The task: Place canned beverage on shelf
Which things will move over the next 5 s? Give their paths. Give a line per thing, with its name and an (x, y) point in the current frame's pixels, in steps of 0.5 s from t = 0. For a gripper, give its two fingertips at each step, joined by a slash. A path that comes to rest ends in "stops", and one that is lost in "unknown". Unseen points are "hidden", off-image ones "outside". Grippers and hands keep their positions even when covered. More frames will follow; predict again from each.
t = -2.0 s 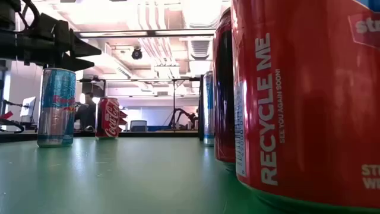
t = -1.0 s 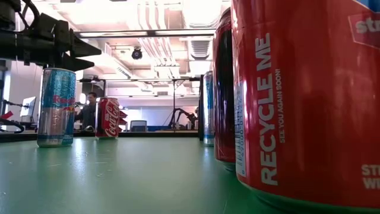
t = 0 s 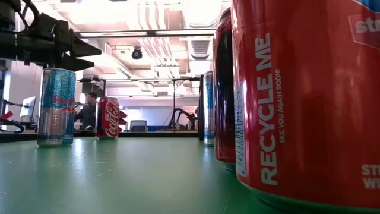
robot's right gripper: (283, 82)/(290, 90) (283, 82)/(290, 90) (283, 82)/(290, 90) (283, 82)/(290, 90) (285, 83)/(294, 91) (285, 85)/(294, 89) (285, 82)/(295, 89) (285, 72)/(294, 82) (286, 63)/(294, 77) (287, 80)/(307, 93) (307, 86)/(336, 95)

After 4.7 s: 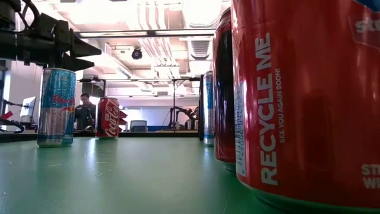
robot's right gripper: (293, 81)/(317, 93) (304, 85)/(331, 95) (302, 89)/(331, 97) (300, 98)/(328, 103) (296, 96)/(312, 103) (323, 91)/(317, 98) (314, 102)/(303, 107) (304, 101)/(296, 105) (306, 102)/(294, 107) (300, 101)/(299, 104) (302, 87)/(323, 90)

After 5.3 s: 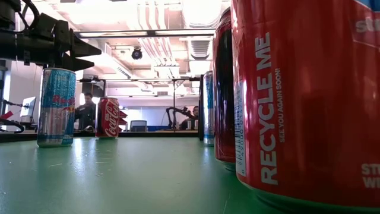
robot's right gripper: (300, 89)/(334, 89) (303, 114)/(346, 107) (293, 117)/(337, 121) (295, 123)/(336, 127) (287, 122)/(325, 124) (283, 128)/(314, 130) (285, 120)/(309, 119) (281, 79)/(303, 82) (287, 57)/(305, 58) (289, 67)/(308, 67) (284, 74)/(301, 73)

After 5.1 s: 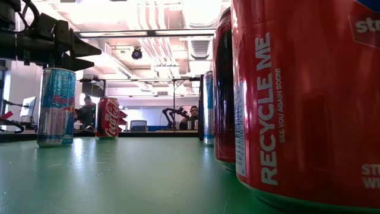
robot's right gripper: (284, 77)/(301, 76) (285, 82)/(301, 81) (286, 83)/(302, 83) (287, 83)/(303, 83) (284, 83)/(304, 84) (286, 82)/(310, 82) (289, 84)/(318, 84) (315, 78)/(350, 79) outside outside outside

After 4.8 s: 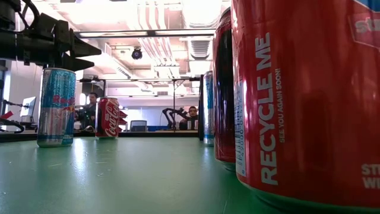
robot's right gripper: outside outside outside outside outside (356, 56)/outside (309, 74)/(345, 72) (299, 87)/(328, 83) (301, 95)/(319, 92) (301, 99)/(320, 97) (300, 102)/(322, 100)

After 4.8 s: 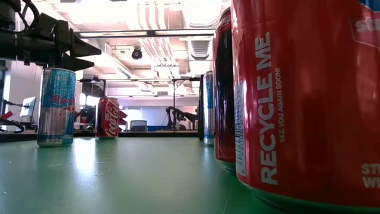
robot's right gripper: (303, 103)/(324, 101) (295, 102)/(324, 99) (282, 101)/(323, 97) (275, 97)/(308, 96) (287, 98)/(322, 102) (288, 114)/(325, 121) (289, 116)/(322, 123) (289, 116)/(312, 121) (296, 117)/(323, 122) (296, 118)/(326, 122) (290, 116)/(327, 122)

